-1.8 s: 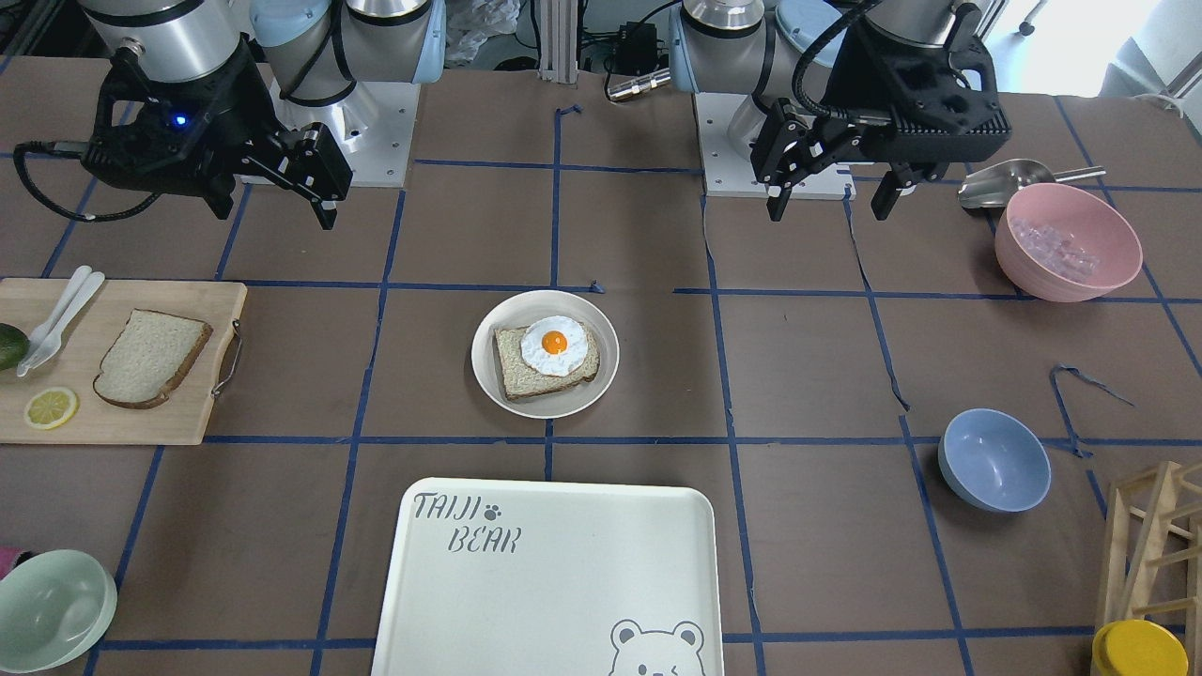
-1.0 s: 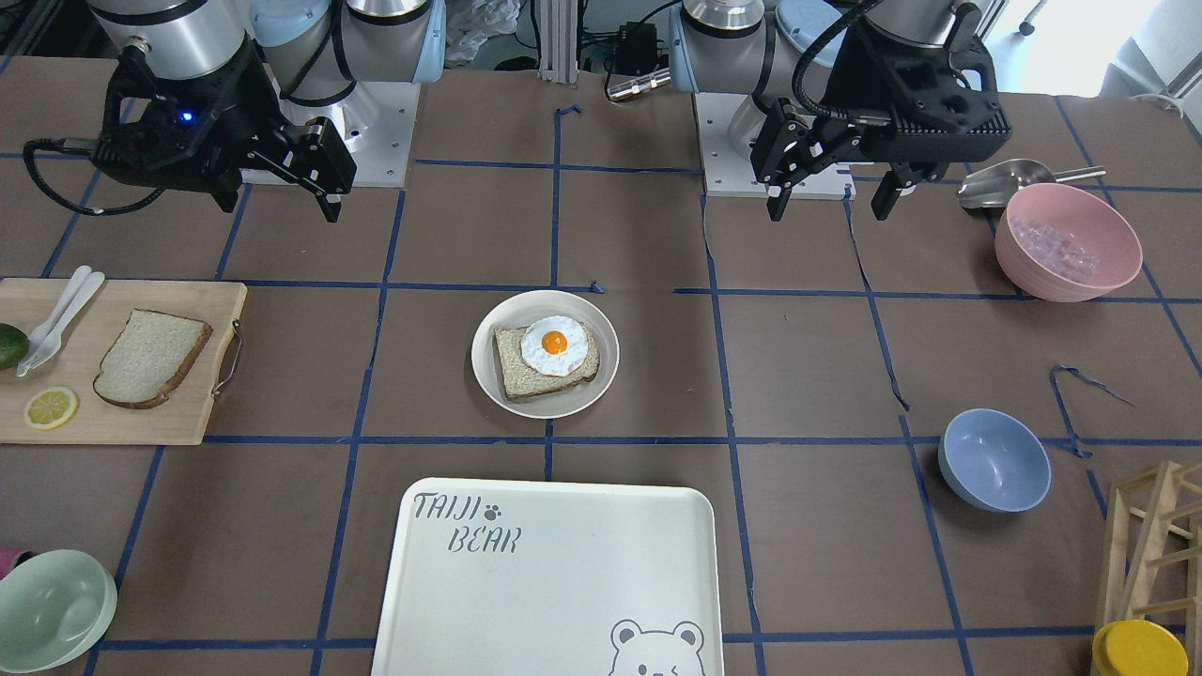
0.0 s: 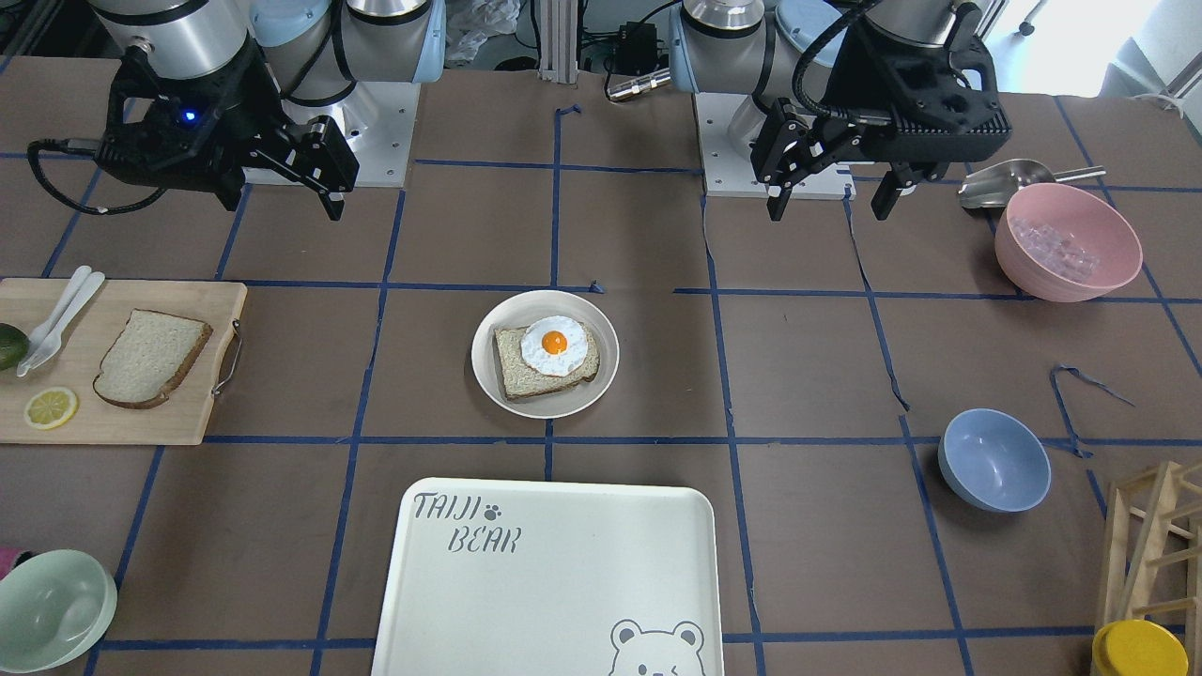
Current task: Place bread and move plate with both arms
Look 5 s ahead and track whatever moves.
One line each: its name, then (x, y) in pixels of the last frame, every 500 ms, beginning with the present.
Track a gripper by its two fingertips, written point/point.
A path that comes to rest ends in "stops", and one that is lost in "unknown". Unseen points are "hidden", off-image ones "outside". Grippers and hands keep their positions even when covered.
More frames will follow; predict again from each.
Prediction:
robot's right gripper: (335, 213)/(241, 204) (334, 213)/(240, 204) (331, 209)/(237, 201) (332, 209)/(238, 201) (331, 213)/(237, 205) (331, 224)/(237, 218) (249, 296)/(164, 282) (196, 364)/(116, 341) (178, 387)/(123, 366) (182, 401)/(132, 379) (180, 401)/(138, 381)

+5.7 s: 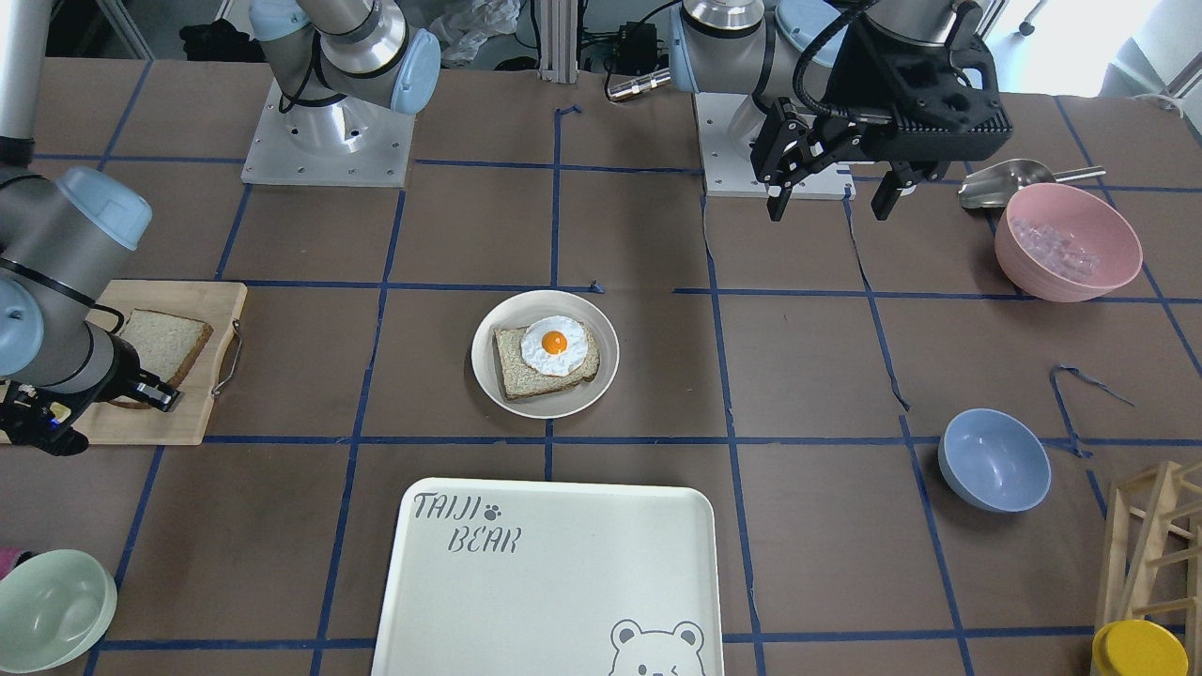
plain bread slice: (152, 357) (152, 357) (153, 356) (172, 344) (209, 332) (377, 311) (500, 301) (543, 308) (550, 323) (550, 338) (550, 353)
robot's right gripper: (172, 398)/(138, 381) (167, 395)/(151, 387) (157, 392)/(151, 389) (152, 374)/(146, 372) (201, 339)/(198, 338) (374, 315)/(371, 313) (516, 294)/(513, 292) (555, 310)/(553, 309) (560, 328)/(557, 326) (570, 354)/(565, 352) (584, 368)/(554, 355)

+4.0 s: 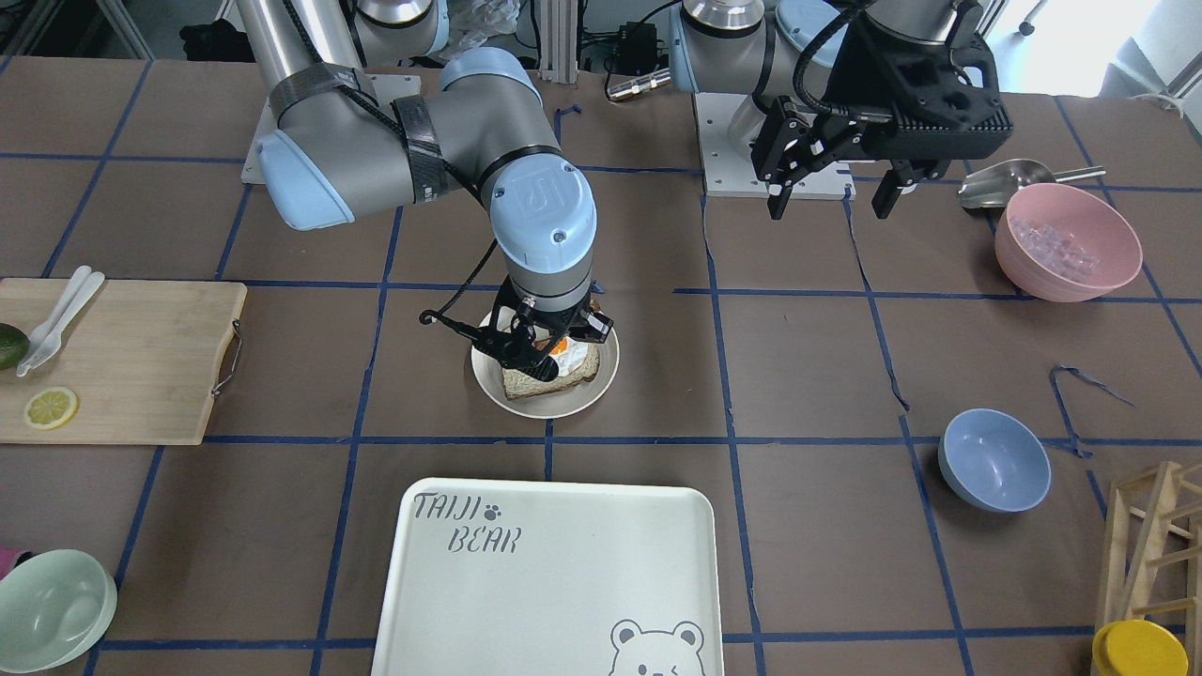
plain bread slice: (550, 323) (550, 338) (550, 354) stops
robot's left gripper: (871, 212)/(776, 212) (871, 212)/(776, 212) (871, 212)/(776, 212) (871, 212)/(776, 212) (871, 211)/(776, 211) (871, 210)/(777, 210) (871, 210)/(777, 210) (868, 214)/(774, 214) (846, 253)/(756, 252) (761, 337)/(683, 333) (682, 356)/(616, 349)
robot's right gripper: (560, 328)/(557, 327) (570, 355)/(565, 353) (584, 369)/(553, 355) (553, 361)/(482, 338) (498, 314)/(420, 293) (485, 279)/(399, 278) (440, 275)/(351, 276) (418, 264)/(329, 264) (395, 264)/(304, 263) (365, 269)/(273, 269) (362, 268)/(269, 267)

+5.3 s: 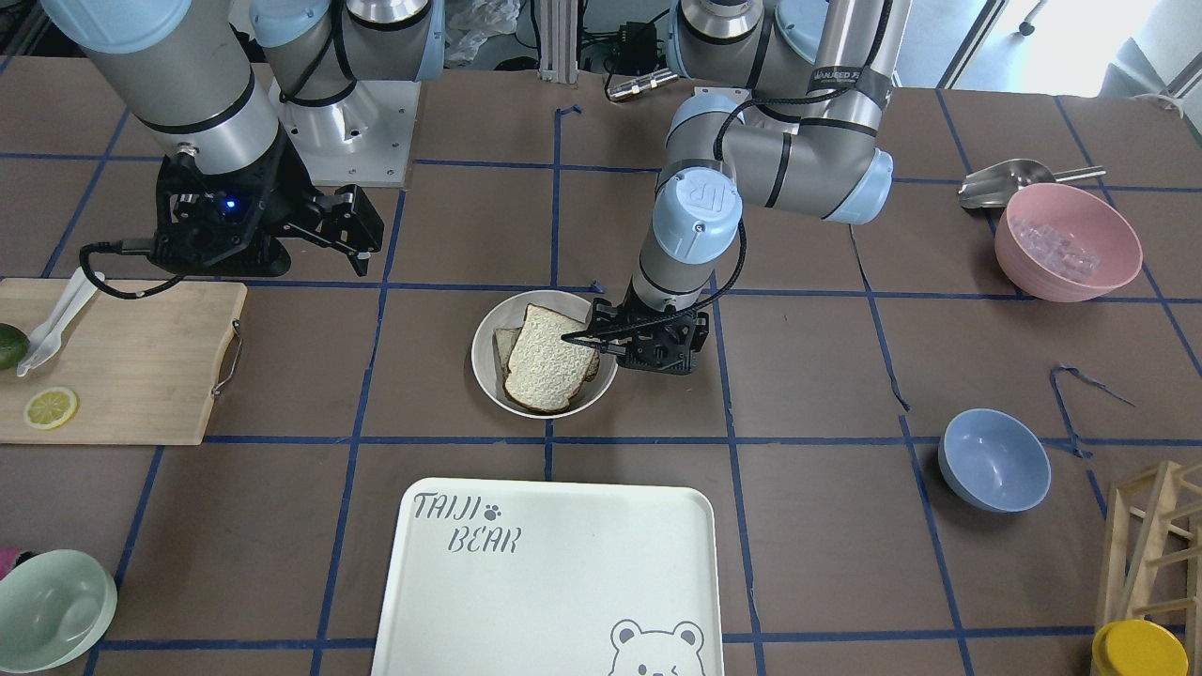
plain bread slice: (550, 357) (550, 359) (550, 361) (554, 368) (556, 392) (559, 463) (563, 543) (565, 599) (565, 613) stops
round white plate: (545, 353) (547, 353) (549, 353) (554, 360) (556, 383) (559, 451) (563, 528) (565, 581) (563, 592) stops
bread slice with fried egg: (547, 357) (548, 357) (551, 357) (556, 362) (558, 385) (560, 453) (562, 529) (563, 583) (561, 596) stops
robot's left gripper: (664, 360)/(603, 351) (648, 366)/(595, 358) (631, 372)/(607, 368) (622, 372)/(618, 372) (626, 381)/(623, 380) (633, 411)/(630, 411) (653, 499)/(650, 499) (649, 579)/(645, 580) (650, 589)/(640, 590) (685, 562)/(622, 563) (719, 404)/(635, 398)

